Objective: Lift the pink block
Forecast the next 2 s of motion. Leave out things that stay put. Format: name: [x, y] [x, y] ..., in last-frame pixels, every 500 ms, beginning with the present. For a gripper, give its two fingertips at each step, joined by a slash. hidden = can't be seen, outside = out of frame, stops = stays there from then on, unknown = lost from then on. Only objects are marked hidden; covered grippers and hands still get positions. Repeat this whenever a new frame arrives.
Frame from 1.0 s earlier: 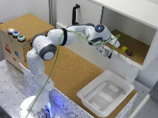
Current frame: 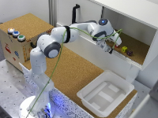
gripper: [117, 43]/[110, 39] [117, 44]/[111, 40] [118, 45]/[111, 41] [117, 44]/[113, 41] [118, 44]/[115, 42]

